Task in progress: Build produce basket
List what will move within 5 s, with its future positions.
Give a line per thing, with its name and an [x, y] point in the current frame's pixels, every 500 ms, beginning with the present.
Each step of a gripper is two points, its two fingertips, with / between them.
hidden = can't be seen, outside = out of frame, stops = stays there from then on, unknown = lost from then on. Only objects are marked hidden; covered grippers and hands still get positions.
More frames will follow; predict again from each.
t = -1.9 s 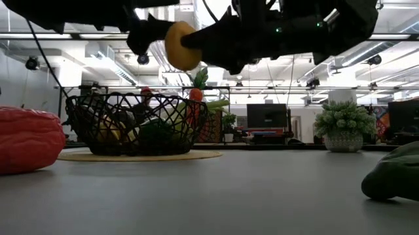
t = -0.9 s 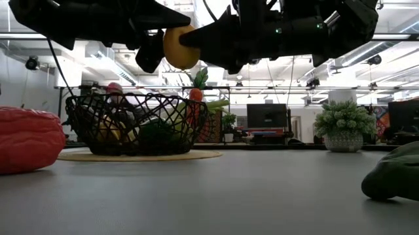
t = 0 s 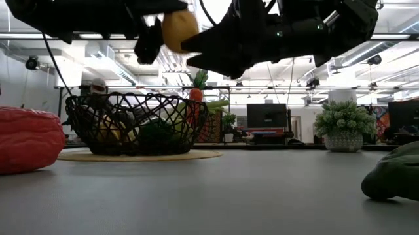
yellow toy potato: [180, 31] [151, 47] [132, 63] [115, 79] [124, 103] [129, 113] [129, 116] [124, 125] stops
robot's left gripper: [190, 27]/[186, 8] [160, 36]/[160, 26] [142, 65]/[147, 59] [128, 81]/[124, 79] [138, 105]/[131, 106] [143, 116]/[137, 117] [145, 116]/[136, 117] [147, 87]/[140, 85] [171, 2]/outside outside outside
robot's right gripper: [183, 45]/[187, 60] [188, 57]/[191, 70] [188, 57]/[191, 71] [189, 61]/[192, 73] [191, 61]/[193, 74] [191, 62]/[193, 75] [192, 63]/[194, 76] [202, 64]/[203, 79] [261, 15]/[249, 49] outside/[288, 27] [418, 26]/[358, 71]

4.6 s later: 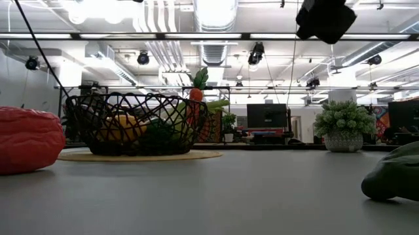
dark green toy vegetable: [401, 174] [397, 172] [393, 171] [385, 159] [369, 132] [284, 59] [235, 47] [231, 63] [195, 67] [185, 82] [190, 99]
robot's right gripper: outside/[303, 32] outside/[393, 87] outside outside outside [279, 37]/[276, 33] [252, 33]/[249, 30] [245, 55]/[243, 53] [183, 48]/[182, 45] [196, 80]/[194, 77] [199, 86]/[192, 77]

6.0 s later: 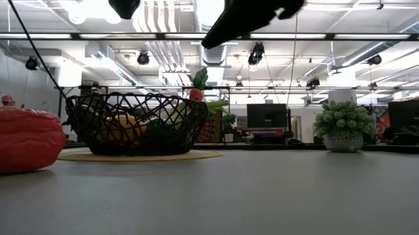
red wrinkled toy vegetable: [27, 140] [27, 140] [27, 140] [27, 140] [27, 140] [27, 140] [27, 140] [29, 139] [158, 24] [151, 55] [144, 86]
robot's left gripper: outside outside outside [119, 27]/outside [7, 75]/[23, 65] [11, 83]/[31, 76] [3, 121]/[26, 118] [7, 123]/[18, 121] [149, 22]/[150, 14] [148, 39]/[165, 40] [133, 85]/[150, 88]
robot's right gripper: [207, 45]/[205, 45] [218, 57]/[213, 55] [239, 38]/[236, 37] [277, 16]/[272, 17] [284, 8]/[279, 10] [283, 11]/[278, 13] stops

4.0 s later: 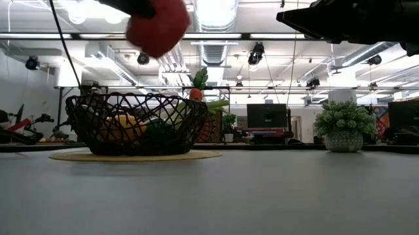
red wrinkled toy vegetable: [158, 24] [151, 55] [144, 86] [139, 102] [143, 103] [145, 104] [145, 105] [143, 108] [141, 110] [139, 112] [138, 112]
robot's left gripper: [149, 22]/[150, 14] [148, 39]/[165, 40] [133, 85]/[150, 88] [130, 97]/[146, 102] [133, 97]/[151, 101] [135, 99]/[153, 100] [133, 101]/[151, 103] [131, 105]/[150, 107] [130, 105]/[152, 108] [130, 101]/[154, 102] [132, 82]/[153, 75]

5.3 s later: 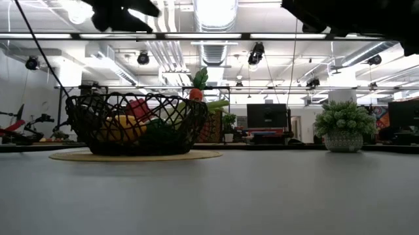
robot's left gripper: [152, 32]/[160, 17] [115, 18]/[105, 8] [92, 17]/[92, 17] [86, 20]/[86, 20] stops
robot's right gripper: outside/[284, 2] [304, 3]/[295, 6] [315, 14]/[308, 16] [324, 11]/[317, 14] outside [324, 3]/[320, 8] [323, 56]/[319, 59] [326, 72]/[321, 73] stops

